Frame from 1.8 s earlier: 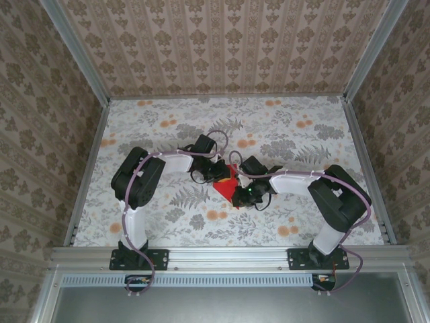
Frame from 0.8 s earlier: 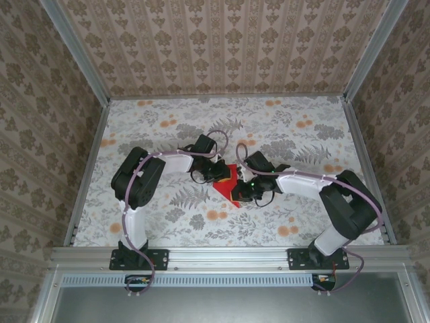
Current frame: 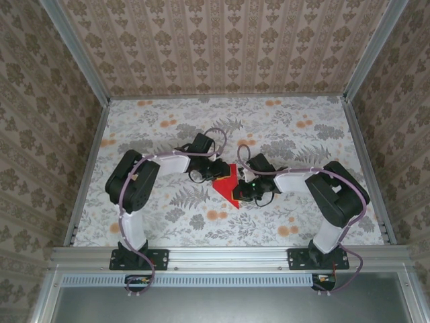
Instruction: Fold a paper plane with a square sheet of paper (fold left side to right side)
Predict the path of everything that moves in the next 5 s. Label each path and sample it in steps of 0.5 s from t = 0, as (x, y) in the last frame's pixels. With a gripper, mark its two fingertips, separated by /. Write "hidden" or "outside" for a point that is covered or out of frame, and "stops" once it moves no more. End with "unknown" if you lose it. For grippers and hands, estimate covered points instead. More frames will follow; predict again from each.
red folded paper: (226, 182) (226, 182) (226, 182) (226, 182) (226, 182) (226, 182) (227, 182) (228, 182) (229, 182) (229, 178) (229, 159)
robot's left gripper: (226, 177)/(230, 176) (233, 185)/(234, 185) (231, 187)/(232, 187) (228, 180)/(228, 180) (223, 168)/(223, 168) (212, 158)/(214, 157) (199, 158)/(206, 155) (214, 175)/(222, 172) (220, 173)/(226, 171) (227, 166)/(228, 166) (224, 136)/(224, 136)
robot's right gripper: (233, 199)/(233, 199) (233, 199)/(233, 199) (234, 199)/(234, 199) (234, 199)/(234, 199) (234, 199)/(234, 199) (234, 199)/(234, 199) (233, 193)/(239, 194) (236, 179)/(246, 180) (241, 180)/(250, 180) (244, 176)/(259, 180) (239, 166)/(249, 171)

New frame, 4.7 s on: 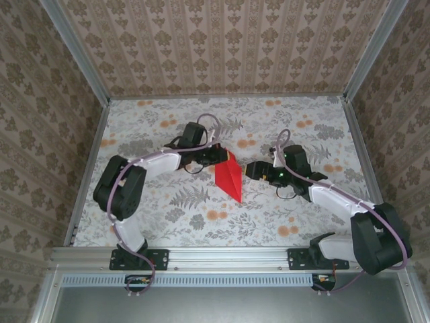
red folded paper: (229, 175) (228, 148) (230, 149) (234, 149) (238, 147) (245, 155) (238, 166) (235, 174) (234, 176) stops
robot's left gripper: (228, 158)/(228, 158) (225, 132)/(225, 132) (227, 132)/(227, 132) (226, 135)/(226, 135) (207, 140)/(216, 138) (164, 150)/(180, 146) (144, 155)/(162, 150) (149, 158)/(166, 151) (171, 166)/(184, 158) (207, 170)/(219, 164) (223, 165)/(229, 162)
robot's right gripper: (245, 171)/(260, 176) (235, 167)/(242, 172) (232, 157)/(235, 160) (239, 151)/(240, 152) (244, 151)/(245, 151) (241, 155)/(242, 154) (235, 168)/(236, 166) (231, 183)/(235, 177) (230, 181)/(242, 172) (245, 171)/(266, 169) (254, 165)/(273, 168)

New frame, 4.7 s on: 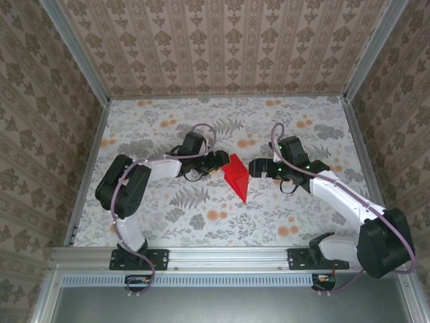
red folded paper: (236, 176) (233, 179) (230, 182) (230, 184) (230, 187) stops
robot's left gripper: (217, 168)/(228, 162) (226, 164)/(227, 163) (224, 165)/(224, 165) (224, 170)/(225, 170) (225, 171)/(225, 171) (222, 175)/(226, 174) (210, 164)/(221, 167) (223, 191)/(237, 201) (226, 198)/(240, 207) (224, 201)/(231, 206) (227, 204)/(228, 205)
robot's right gripper: (251, 168)/(272, 169) (251, 165)/(269, 168) (243, 164)/(253, 166) (238, 168)/(244, 170) (235, 170)/(238, 171) (238, 171)/(238, 171) (240, 172)/(241, 172) (237, 172)/(238, 172) stops

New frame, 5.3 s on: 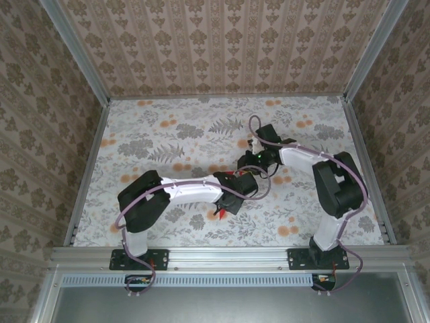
red folded paper: (227, 188) (226, 183) (231, 180) (234, 177) stops
robot's left gripper: (227, 203)/(228, 203) (227, 195)/(227, 195) (233, 189)/(233, 189) (238, 189)/(238, 189) (237, 190)/(237, 190) (238, 189)/(238, 189) (237, 189)/(238, 189) (236, 189)/(240, 188) (227, 180)/(234, 177) (228, 179)/(234, 177) (233, 177)/(235, 176)
robot's right gripper: (238, 169)/(242, 171) (254, 167)/(264, 170) (248, 177)/(257, 180) (242, 176)/(251, 178) (240, 176)/(248, 179) (237, 173)/(244, 176) stops

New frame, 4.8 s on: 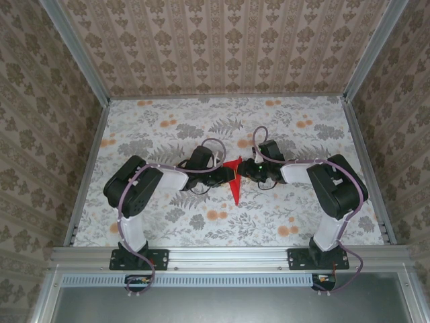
robot's right gripper: (237, 172)/(242, 175) (236, 172)/(242, 175) (235, 172)/(242, 175) (232, 165)/(240, 169) (231, 165)/(240, 169) (231, 165)/(240, 169) (230, 165)/(240, 169) (235, 159)/(241, 162) (236, 165)/(238, 166) stops

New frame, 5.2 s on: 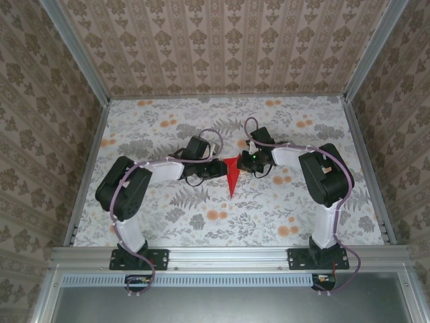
robot's left gripper: (223, 173)/(227, 172) (235, 178)/(237, 177) (234, 185)/(237, 185) (233, 188)/(235, 188) stops
robot's right gripper: (238, 168)/(240, 169) (238, 168)/(239, 169) (238, 168)/(239, 169) (238, 168)/(239, 168) (239, 167)/(240, 167) (234, 174)/(234, 174) (235, 170)/(235, 170) (237, 168)/(237, 168) (240, 160)/(240, 160) (244, 151)/(245, 151) (238, 158)/(239, 159)

